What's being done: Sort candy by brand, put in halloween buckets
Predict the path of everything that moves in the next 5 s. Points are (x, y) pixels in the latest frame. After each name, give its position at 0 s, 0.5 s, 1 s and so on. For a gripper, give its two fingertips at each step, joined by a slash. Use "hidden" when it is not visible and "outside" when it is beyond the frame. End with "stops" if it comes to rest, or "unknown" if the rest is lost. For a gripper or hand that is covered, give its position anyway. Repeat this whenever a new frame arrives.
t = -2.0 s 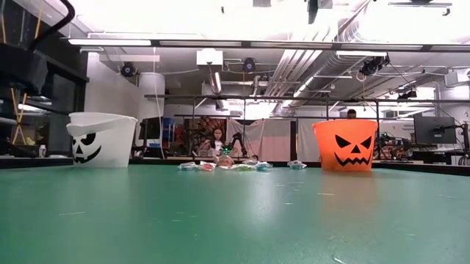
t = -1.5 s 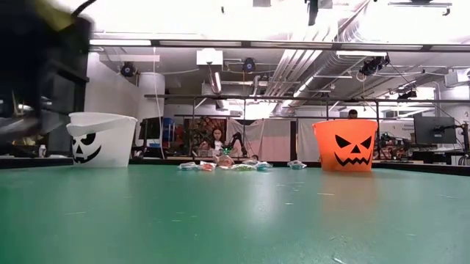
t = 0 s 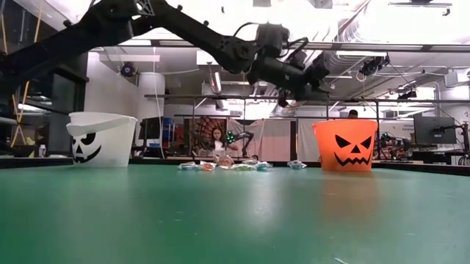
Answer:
dark wrapped candy: hidden hidden hidden hidden hidden hidden hidden hidden hidden (154, 76) (232, 79)
robot's left gripper: (325, 92)/(331, 89) (277, 102)/(284, 95) (183, 81)/(185, 66) outside outside outside outside outside outside (88, 86)/(88, 86) (243, 76)/(243, 76)

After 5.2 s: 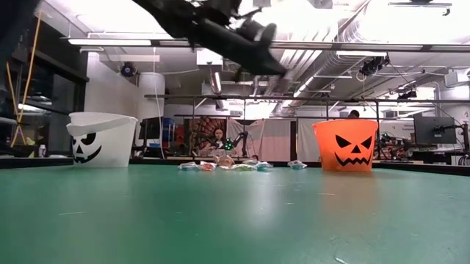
dark wrapped candy: (284, 81) (314, 92) hidden hidden hidden hidden hidden hidden hidden hidden hidden
dark wrapped candy: hidden hidden hidden hidden hidden hidden hidden hidden (155, 72) (234, 80) (314, 89)
robot's left gripper: (284, 71)/(284, 71) (320, 80)/(320, 80) (316, 82)/(325, 77) (252, 85)/(256, 71) (7, 83)/(11, 54) outside outside outside (157, 70)/(157, 70) (274, 79)/(274, 79) (324, 83)/(325, 83)

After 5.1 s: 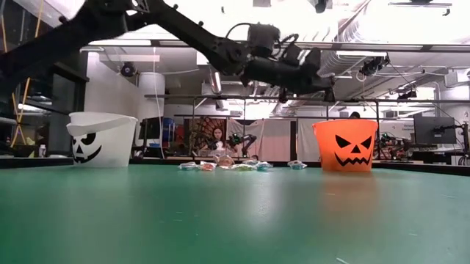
blue wrapped candy: (263, 166) (263, 166) (263, 166) (263, 166) (263, 166) (263, 166) (272, 145) (300, 66) hidden hidden hidden
robot's left gripper: (327, 85)/(329, 84) (309, 90)/(318, 83) (235, 81)/(241, 73) (190, 32)/(197, 21) (187, 27)/(193, 15) outside outside (188, 4)/outside (210, 4)/outside outside outside
robot's right gripper: outside outside (282, 29)/(291, 44) (261, 121)/(275, 133) (250, 151)/(267, 156) (255, 163)/(271, 166) (265, 153)/(267, 154) (343, 36)/(343, 36) outside outside outside/(429, 32)

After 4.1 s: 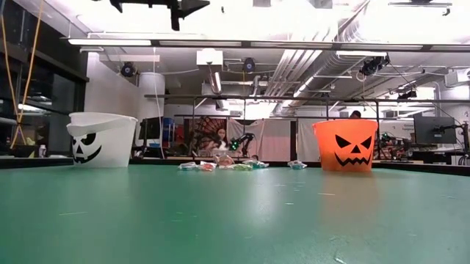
green wrapped candy: hidden hidden hidden hidden hidden hidden hidden (15, 177) (160, 60) hidden hidden
robot's left gripper: (209, 2)/outside outside outside (73, 33)/(73, 4) (3, 68)/outside outside outside outside (172, 58)/(172, 58) outside outside
robot's right gripper: outside outside (388, 12)/(380, 45) (312, 58)/(303, 81) (292, 38)/(280, 64) (271, 10)/(278, 47) (292, 19)/(302, 53) (304, 28)/(307, 57) outside outside outside

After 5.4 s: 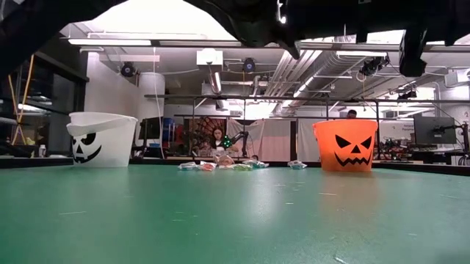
green wrapped candy: (242, 167) (242, 167) (242, 167) (242, 167) (246, 164) (250, 160) (271, 133) (337, 40) hidden hidden hidden
robot's left gripper: outside outside (267, 89)/(272, 71) (170, 73)/(177, 57) (166, 49)/(169, 35) (166, 49)/(168, 34) (166, 52)/(169, 38) (166, 57)/(171, 45) (172, 45)/(177, 31) (173, 41)/(178, 26) (19, 59)/(2, 18)
robot's right gripper: outside outside outside (242, 52)/(258, 69) (235, 145)/(256, 156) (242, 164)/(256, 172) (255, 133)/(255, 133) (390, 22)/(390, 22) outside outside outside

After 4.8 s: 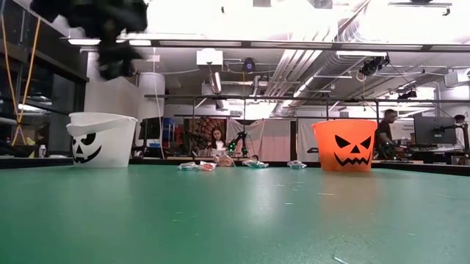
robot's left gripper: (150, 57)/(149, 34) outside outside outside outside (6, 107)/(6, 107) (209, 58)/(209, 58) outside outside outside (346, 96)/(348, 75)
robot's right gripper: outside outside/(454, 32) (459, 3)/(441, 37) (459, 7)/(440, 39) (453, 12)/(435, 41) (446, 10)/(427, 39) outside outside outside outside outside/(331, 1)

